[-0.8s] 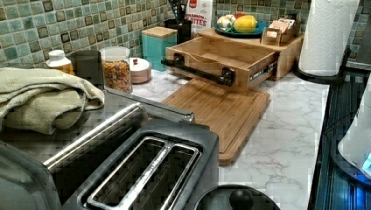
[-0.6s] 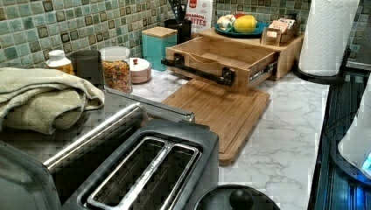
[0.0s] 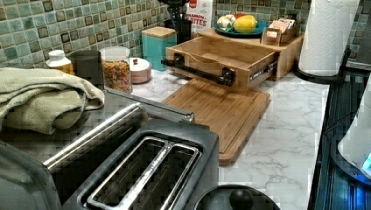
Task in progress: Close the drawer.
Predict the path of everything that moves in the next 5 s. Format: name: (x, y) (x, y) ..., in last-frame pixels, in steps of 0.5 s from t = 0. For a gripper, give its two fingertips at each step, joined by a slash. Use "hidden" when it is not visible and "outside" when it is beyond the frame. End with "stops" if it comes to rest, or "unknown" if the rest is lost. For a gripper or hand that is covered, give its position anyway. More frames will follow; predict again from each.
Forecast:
wooden drawer with black handle: (220, 62) (220, 62) (221, 62) (221, 62) (222, 61) (227, 59) (234, 55) (240, 52) (243, 50) stops
black robot gripper: (177, 31)/(180, 30) (180, 50)/(183, 49) (179, 61)/(182, 61) (179, 73)/(182, 73) (183, 73)/(187, 73) (191, 70)/(194, 70) (202, 65)/(205, 65) (210, 61)/(214, 61) (215, 59)/(218, 59) (219, 57)/(222, 57) (219, 57)/(222, 57)

